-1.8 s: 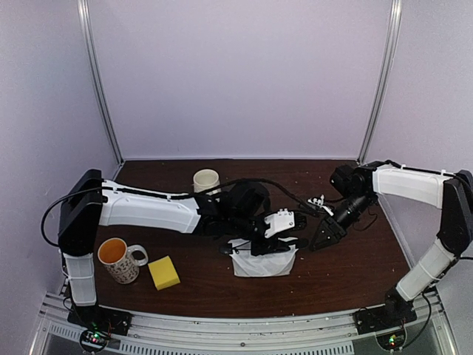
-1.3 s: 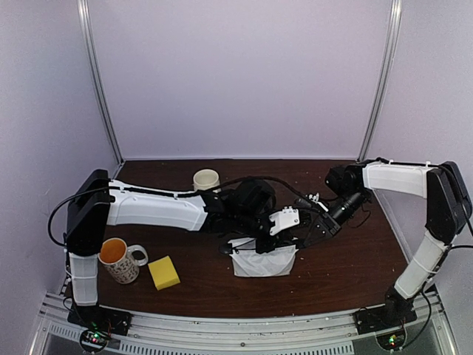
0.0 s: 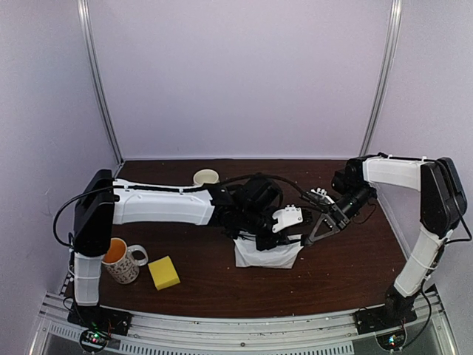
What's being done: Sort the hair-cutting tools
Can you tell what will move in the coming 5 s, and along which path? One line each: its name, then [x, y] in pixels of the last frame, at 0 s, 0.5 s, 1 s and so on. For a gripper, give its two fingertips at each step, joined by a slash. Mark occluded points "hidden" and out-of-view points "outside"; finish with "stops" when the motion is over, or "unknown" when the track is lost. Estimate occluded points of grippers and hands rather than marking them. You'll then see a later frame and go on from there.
white zipper pouch: [267, 248] [270, 247] [281, 243] [293, 238] [301, 234] stops
black comb: hidden [267, 206] [267, 206] [267, 206] [268, 206] [268, 207] [268, 207] [268, 207] [264, 207] [257, 208] [259, 208]
robot's left gripper: [287, 235]/[288, 243] [270, 219]/[274, 232] [245, 186]/[255, 194] [261, 197]/[271, 203] [274, 202]/[283, 206] [263, 212]/[271, 215] [252, 217]/[255, 218] [278, 206]/[280, 207] [261, 222]/[264, 223] [236, 228]/[247, 232] [247, 206]/[259, 210]
robot's right gripper: [311, 240]/[311, 240] [312, 236]/[312, 236] [323, 232]/[324, 232] [338, 222]/[339, 222] [337, 219]/[341, 218] [340, 209]/[345, 206] [338, 197]/[342, 194] stops

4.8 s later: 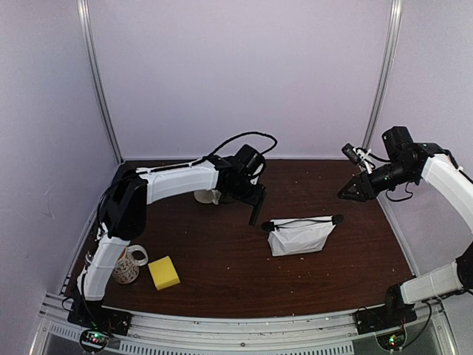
black comb: [257, 208] [261, 208] [252, 216] [237, 256] [224, 269] [222, 269] [222, 270] [223, 270] [234, 284] [231, 288] [224, 289]
robot's left gripper: [249, 197]/[261, 201] [249, 211]/[261, 217] [241, 225]/[245, 227] [220, 262]/[221, 263] [211, 275]/[211, 276] [196, 246]/[206, 254] [176, 244]/[190, 247] [175, 242]/[189, 244] [187, 251]/[200, 254] [203, 265]/[212, 269] [195, 276]/[204, 288]
robot's right gripper: [338, 195]/[343, 192] [339, 195]/[343, 191] [337, 196]/[342, 193] [331, 204]/[335, 199] [314, 261]/[309, 248] [264, 253]/[259, 242] [241, 263]/[235, 252] [240, 264]/[235, 253] [253, 277]/[252, 273] [246, 277]/[246, 274] [242, 282]/[241, 278]

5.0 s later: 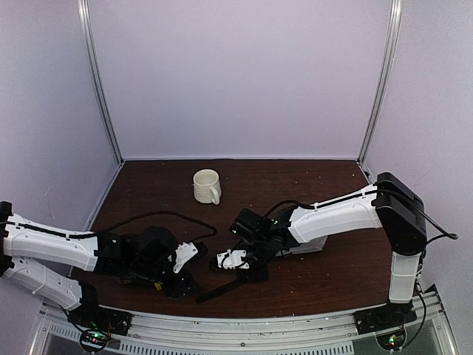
black comb: [224, 289] [222, 289] [223, 290] [223, 296] [222, 298] [223, 298] [224, 300] [226, 301] [226, 302] stops
robot's left gripper: [192, 277]/[200, 289] [180, 290]/[191, 300] [194, 294]/[207, 301] [190, 290]/[203, 302] [193, 295]/[202, 311] [198, 300]/[206, 314] [200, 304]/[204, 311] [202, 305]/[203, 308] [202, 306]/[203, 307] [203, 306]/[203, 306] [207, 305]/[207, 306]
robot's right gripper: [241, 282]/[240, 279] [239, 284]/[239, 281] [239, 284]/[239, 281] [242, 288]/[242, 285] [242, 290]/[242, 287] [242, 291]/[241, 288] [242, 290]/[242, 287] [257, 288]/[255, 282] [265, 286]/[265, 280] [257, 288]/[259, 285] [252, 291]/[257, 289]

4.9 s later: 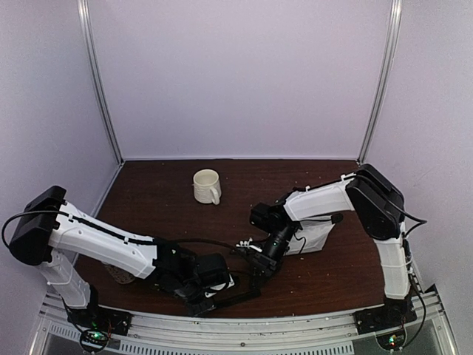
black comb: [229, 302] [234, 305] [234, 305] [234, 306] [234, 307] [234, 308] [234, 310] [236, 301] [251, 254] [279, 197] [298, 202]
robot's left gripper: [207, 305]/[207, 306] [210, 305]/[211, 306] [211, 305]/[211, 306] [211, 305]/[211, 306] [212, 305]/[212, 306] [212, 305]/[212, 305] [213, 305]/[213, 305] [204, 294]/[209, 304] [190, 225]/[202, 241] [212, 228]/[224, 243] [211, 228]/[225, 240]
robot's right gripper: [252, 290]/[257, 288] [260, 298]/[264, 296] [264, 298]/[270, 294] [266, 305]/[271, 301] [264, 309]/[268, 306] [260, 306]/[261, 306] [264, 310]/[265, 309] [265, 309]/[265, 309] [272, 260]/[272, 259] [333, 189]/[333, 188] [357, 201]/[357, 200]

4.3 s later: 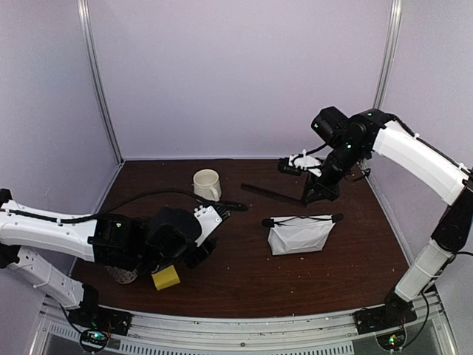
black comb: [273, 195] [292, 200] [310, 205] [316, 210] [305, 214] [298, 221] [295, 224] hidden hidden hidden hidden
robot's left gripper: [204, 223]/[216, 238] [214, 226]/[227, 239] [211, 230]/[224, 242] [214, 233]/[227, 245] [214, 235]/[227, 247] [215, 237]/[228, 249] [216, 238]/[229, 250] [217, 240]/[229, 253] [201, 220]/[223, 234] [164, 269]/[183, 283] [168, 281]/[170, 283]
robot's right gripper: [303, 202]/[303, 201] [356, 197]/[356, 196] [350, 202]/[350, 201] [344, 197]/[344, 196] [326, 206]/[325, 205] [317, 215]/[317, 214] [313, 221]/[313, 220] [313, 219]/[312, 212] [318, 212]/[319, 202] [308, 217]/[310, 207] [308, 219]/[309, 209]

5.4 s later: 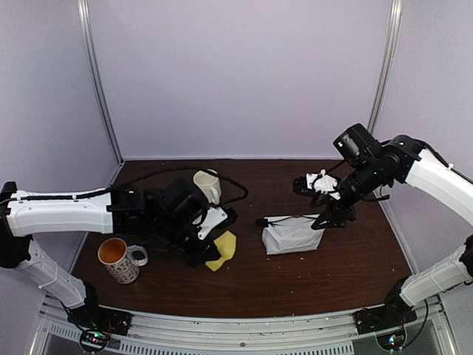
white zipper pouch: [294, 234] [294, 234] [294, 234] [294, 234] [294, 234] [294, 234] [294, 235] [293, 235] [292, 233] [290, 233] [285, 234]
yellow sponge: [220, 251] [254, 248] [280, 240] [292, 222] [297, 215] [296, 214] [294, 213] [294, 220] [293, 219] [292, 217] [288, 221]
robot's left gripper: [218, 257]/[218, 258] [256, 257]/[256, 257] [268, 246]/[267, 246] [253, 214]/[260, 222] [252, 224]/[262, 225] [263, 219]/[264, 219] stops
robot's right gripper: [313, 228]/[311, 207] [304, 248]/[291, 219] [291, 242]/[282, 220] [300, 218]/[300, 216] [302, 211]/[302, 210] [298, 206]/[298, 205] [300, 209]/[300, 208] [300, 215]/[300, 214] [300, 214]/[300, 213] [301, 209]/[301, 208] [298, 216]/[298, 215]

